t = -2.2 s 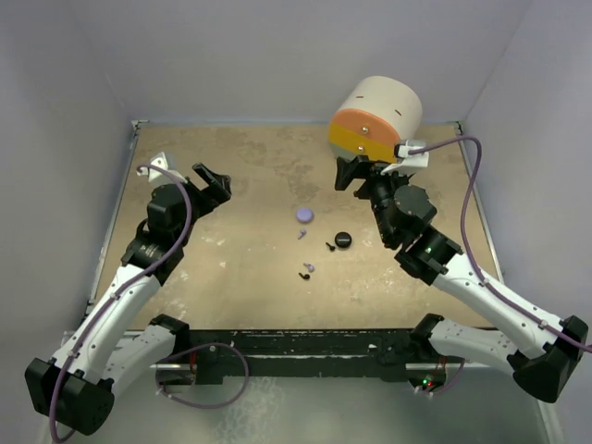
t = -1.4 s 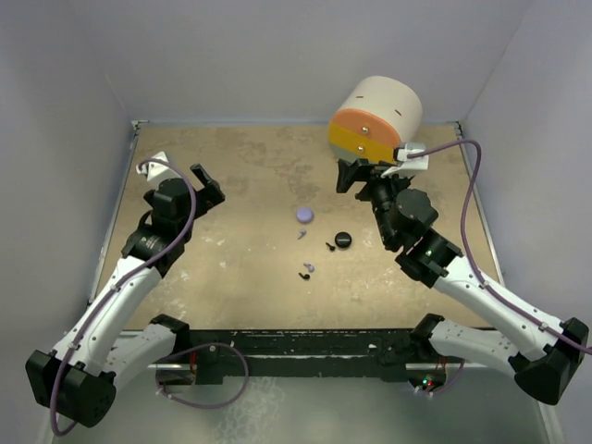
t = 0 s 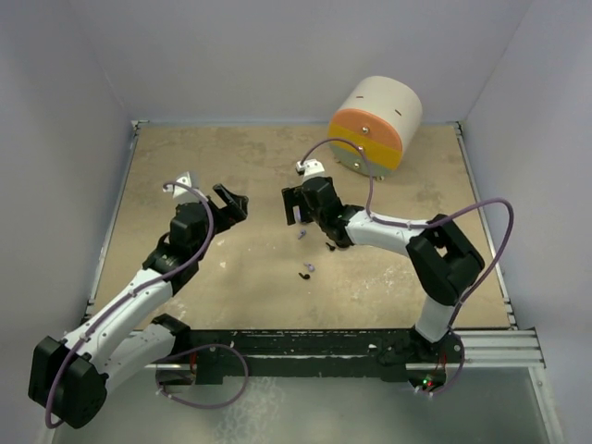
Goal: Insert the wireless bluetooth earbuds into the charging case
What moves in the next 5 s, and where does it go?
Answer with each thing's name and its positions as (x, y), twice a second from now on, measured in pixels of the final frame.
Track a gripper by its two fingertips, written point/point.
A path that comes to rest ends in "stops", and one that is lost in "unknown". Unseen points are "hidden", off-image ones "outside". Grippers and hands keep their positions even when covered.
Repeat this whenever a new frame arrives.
robot's left gripper: (220, 208)/(245, 197) (218, 215)/(243, 204) (218, 214)/(243, 203) (216, 217)/(241, 204) (218, 219)/(243, 207) (213, 219)/(239, 208) (212, 222)/(238, 212) (211, 225)/(237, 215) stops
robot's right gripper: (288, 210)/(315, 202) (289, 219)/(316, 212) (290, 217)/(314, 211) (291, 197)/(319, 193) (297, 210)/(326, 205) (294, 216)/(322, 211) (291, 212)/(319, 208) (292, 216)/(319, 211) (294, 219)/(317, 215) (291, 217)/(311, 214) (295, 217)/(310, 214)

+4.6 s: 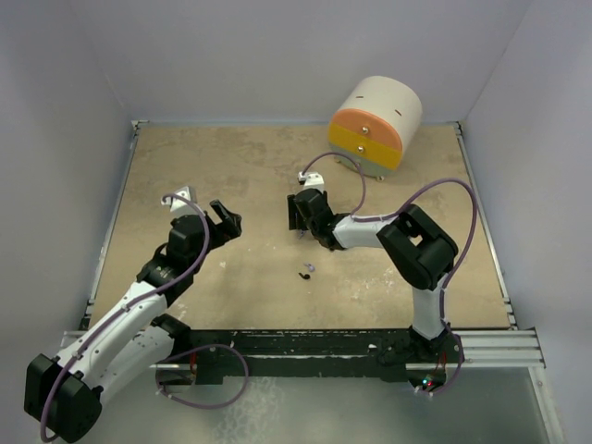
purple charging case: hidden hidden (308, 208) (302, 216) (299, 220) stops
robot's left gripper: (213, 226)/(238, 216) (217, 226)/(242, 217) (241, 215)/(262, 208) (270, 208)/(285, 204) (285, 213)/(298, 211) (291, 212)/(299, 211) (292, 211)/(300, 211) (293, 210)/(297, 210) stops
robot's right gripper: (291, 217)/(311, 214) (297, 218)/(311, 215) (300, 214)/(314, 205) (294, 224)/(306, 212) (292, 227)/(303, 216) (292, 227)/(303, 215) (291, 227)/(302, 215) (292, 226)/(302, 214) (291, 226)/(302, 214) (299, 215)/(325, 195) (302, 220)/(330, 208)

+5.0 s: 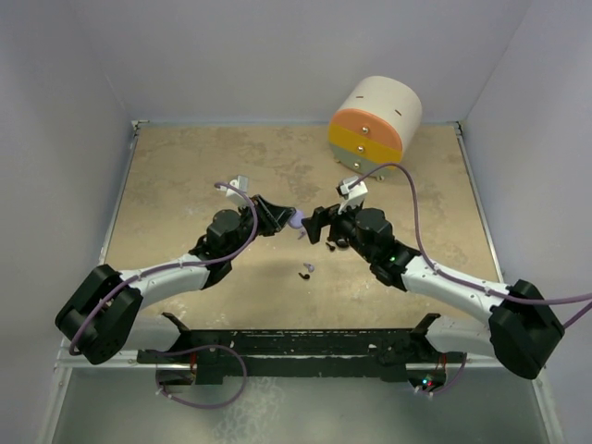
purple charging case: (295, 218) (292, 218) (278, 214) (267, 215) (265, 218) stops
robot's left gripper: (290, 210)/(294, 209) (291, 209)/(294, 208) (270, 199)/(274, 197) (259, 207)/(262, 205) (257, 210)/(260, 207) (256, 211)/(259, 208) stops
robot's right gripper: (302, 220)/(330, 208) (299, 224)/(326, 214) (307, 231)/(330, 225) (300, 236)/(318, 233) (294, 257)/(312, 253) (293, 251)/(309, 250) (297, 238)/(312, 238) (292, 232)/(305, 233) (294, 231)/(304, 231) stops

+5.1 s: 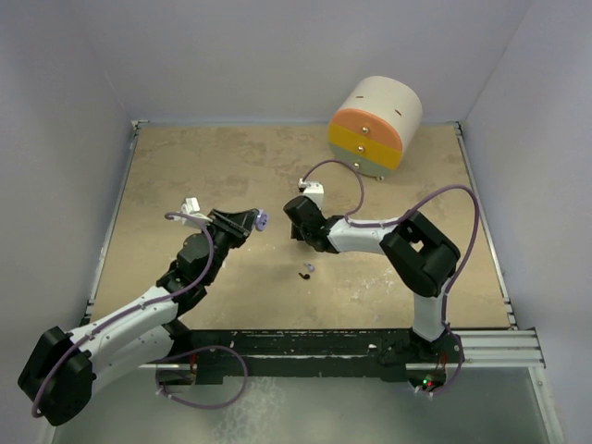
purple charging case: (261, 220) (260, 221) (259, 223) (260, 225) (274, 214) (289, 198) stops
robot's left gripper: (252, 212)/(255, 209) (252, 213)/(255, 211) (251, 215)/(254, 212) (252, 217)/(255, 214) (264, 209)/(267, 206) (281, 190)/(283, 187) (287, 190)/(288, 186) stops
robot's right gripper: (297, 229)/(304, 229) (297, 229)/(304, 229) (299, 230)/(303, 230) (301, 234)/(305, 234) (306, 202)/(311, 202) (310, 186)/(314, 185) (303, 187)/(307, 184) (292, 195)/(295, 191) stops

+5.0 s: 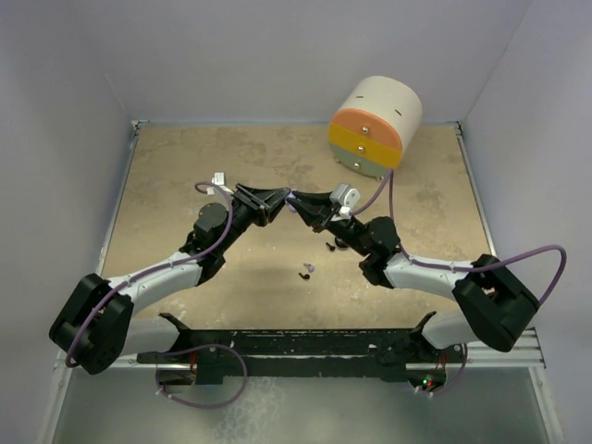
purple charging case: (292, 201) (293, 198) (295, 198) (294, 199) (295, 197) (270, 210) (260, 225) (260, 227) stops
purple earbud: hidden hidden hidden (296, 201) (297, 199) (272, 211) (262, 226) (262, 228) stops
robot's left gripper: (288, 193)/(288, 189) (288, 193)/(288, 189) (288, 193)/(288, 188) (288, 191)/(288, 187) (288, 190)/(288, 186) (262, 203)/(262, 200) (252, 218)/(254, 214) (252, 220)/(254, 217) stops
robot's right gripper: (288, 196)/(291, 192) (287, 199)/(290, 195) (289, 200)/(292, 197) (286, 210)/(299, 192) (313, 203)/(336, 181) (301, 236)/(321, 230) (297, 269)/(317, 267) (298, 273)/(318, 273) (298, 272)/(317, 273) (299, 268)/(313, 270) (298, 264)/(311, 265)

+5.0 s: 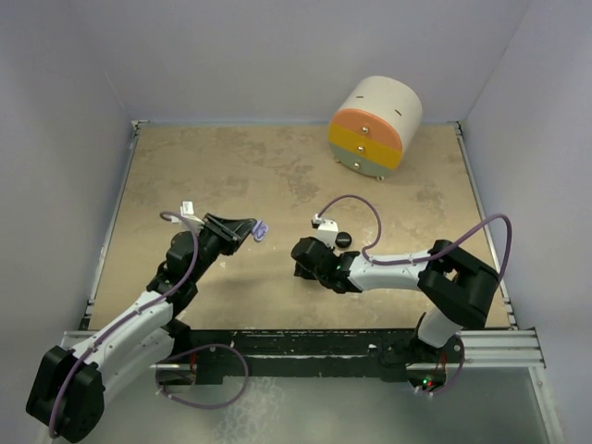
robot's right gripper: (298, 264)/(311, 265) (296, 261)/(313, 263) (292, 266)/(312, 268) (283, 265)/(303, 266) (281, 255)/(301, 258) (296, 245)/(316, 248) (292, 254)/(312, 256) (284, 259)/(305, 261) (286, 249)/(306, 252) (290, 243)/(310, 245) (295, 248)/(313, 246)

